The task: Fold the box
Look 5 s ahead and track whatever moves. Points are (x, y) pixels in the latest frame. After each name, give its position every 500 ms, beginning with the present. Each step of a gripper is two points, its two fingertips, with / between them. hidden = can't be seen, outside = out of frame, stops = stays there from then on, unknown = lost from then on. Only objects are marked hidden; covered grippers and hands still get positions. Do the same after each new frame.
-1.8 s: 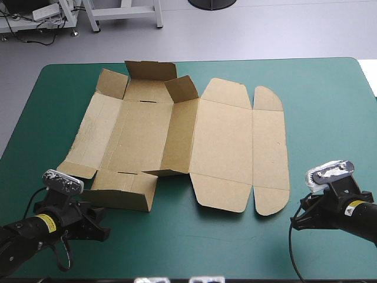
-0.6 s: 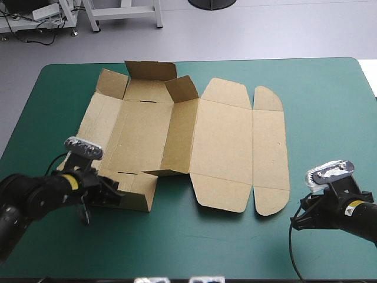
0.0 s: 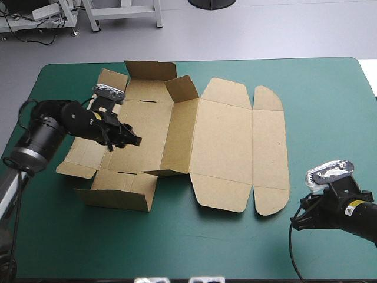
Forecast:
brown cardboard box: (180, 139) (180, 139) (180, 139) (180, 139) (180, 139) (182, 139) (187, 140) (200, 149) (213, 158) (203, 175) (186, 198)
left gripper: (130, 127)/(128, 143) (80, 127)/(82, 135) (74, 126)/(77, 133) (70, 126)/(73, 133) (76, 131)/(75, 139) (89, 135)/(86, 141) (109, 135)/(105, 138) (126, 124)/(123, 127) (144, 113)/(140, 117) (142, 110)/(139, 114) (145, 124)/(144, 128)
right gripper: (302, 202)/(306, 220) (302, 198)/(306, 218) (299, 200)/(304, 219) (296, 202)/(301, 221) (295, 202)/(301, 221) (295, 202)/(300, 221) (295, 200)/(301, 219) (296, 190)/(302, 211) (298, 180)/(303, 203) (301, 163)/(307, 188) (303, 145)/(310, 171)

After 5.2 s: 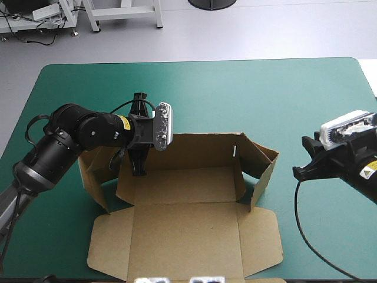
brown cardboard box: (184, 209) (184, 208) (186, 207) (187, 203) (187, 201) (187, 199) (186, 199) (185, 200) stops
left gripper: (154, 134)/(153, 138) (159, 130)/(158, 133) (169, 126)/(168, 130) (176, 121)/(174, 126) stops
right gripper: (303, 139)/(309, 164) (292, 116)/(297, 136) (286, 108)/(289, 121) (285, 105)/(288, 117) (280, 102)/(283, 113) (273, 98)/(276, 108) (267, 114)/(270, 120) (260, 141)/(262, 146) (256, 147)/(257, 153) (253, 158)/(254, 164) (246, 162)/(247, 167)

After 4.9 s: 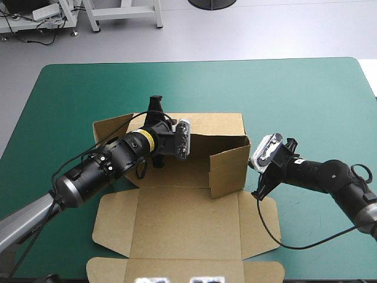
brown cardboard box: (183, 200) (184, 200) (188, 200) (193, 201) (197, 202) (199, 202) (201, 202) (204, 202) (209, 205) (210, 204) (214, 203)
left gripper: (176, 122)/(175, 126) (176, 122)/(175, 126) (180, 121)/(179, 126) (183, 121)/(183, 125) (186, 120)/(186, 126) (186, 121)/(187, 132) (186, 122)/(188, 139) (191, 129)/(195, 156) (199, 143)/(204, 177) (183, 140)/(189, 171) (141, 123)/(144, 150)
right gripper: (247, 161)/(248, 166) (240, 169)/(243, 172) (238, 162)/(244, 167) (236, 155)/(244, 161) (235, 148)/(246, 155) (240, 143)/(248, 151) (244, 139)/(251, 146) (245, 137)/(252, 144) (242, 140)/(249, 145) (243, 139)/(250, 144) (250, 136)/(256, 141)

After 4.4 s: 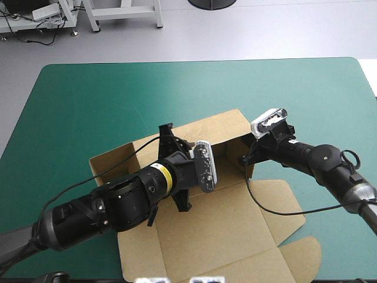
brown cardboard box: (209, 205) (213, 203) (217, 202) (220, 200) (224, 197) (227, 194) (227, 190) (227, 188) (227, 187) (219, 176) (238, 135)
left gripper: (192, 144)/(199, 176) (151, 127)/(154, 154) (109, 110)/(108, 133) (77, 96)/(73, 117) (78, 98)/(73, 118) (78, 100)/(74, 120) (81, 100)/(76, 120) (82, 100)/(77, 120) (83, 100)/(78, 120) (85, 101)/(80, 120) (77, 102)/(74, 120)
right gripper: (242, 139)/(249, 145) (249, 137)/(255, 142) (256, 134)/(261, 139) (259, 130)/(264, 135) (250, 121)/(256, 124) (241, 112)/(247, 115) (239, 121)/(248, 121) (239, 132)/(249, 130) (240, 143)/(250, 140) (239, 129)/(247, 127) (287, 85)/(293, 85)

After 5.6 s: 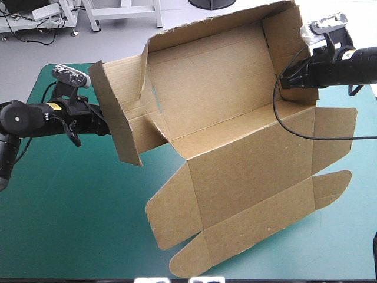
brown cardboard box: (232, 127) (236, 131) (239, 135) (238, 139) (222, 142) (205, 144) (213, 148) (207, 145) (202, 159) (205, 171) (210, 179)
left gripper: (108, 113)/(108, 130) (127, 110)/(128, 124) (147, 108)/(147, 118) (160, 105)/(161, 113) (152, 103)/(151, 110) (144, 100)/(142, 107) (152, 100)/(146, 108) (149, 91)/(142, 99) (143, 100)/(135, 105) (148, 112)/(140, 115) (158, 119)/(151, 122)
right gripper: (289, 77)/(296, 77) (286, 78)/(293, 78) (284, 79)/(290, 79) (278, 80)/(284, 81) (259, 85)/(266, 85) (241, 89)/(247, 89) (242, 90)/(249, 90) (240, 89)/(247, 89) (237, 102)/(244, 102) (239, 115)/(245, 114) (239, 122)/(246, 122)

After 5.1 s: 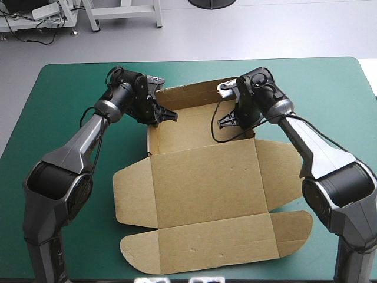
brown cardboard box: (211, 180) (207, 180) (212, 177) (214, 176) (209, 171) (209, 169) (209, 169) (209, 169) (209, 169) (252, 157) (305, 144)
left gripper: (160, 120)/(153, 123) (158, 120)/(151, 122) (166, 116)/(156, 117) (168, 116)/(157, 117) (166, 116)/(149, 113) (164, 106)/(149, 108) (141, 85)/(129, 99) (91, 119)/(75, 137) (54, 182)/(44, 208) (46, 195)/(38, 222) (45, 197)/(37, 223)
right gripper: (239, 123)/(246, 123) (237, 126)/(244, 125) (231, 133)/(250, 128) (233, 127)/(260, 120) (233, 126)/(260, 118) (237, 108)/(263, 102) (242, 99)/(263, 92) (242, 99)/(263, 92) (237, 113)/(256, 108) (284, 105)/(297, 102) (344, 91)/(350, 90)

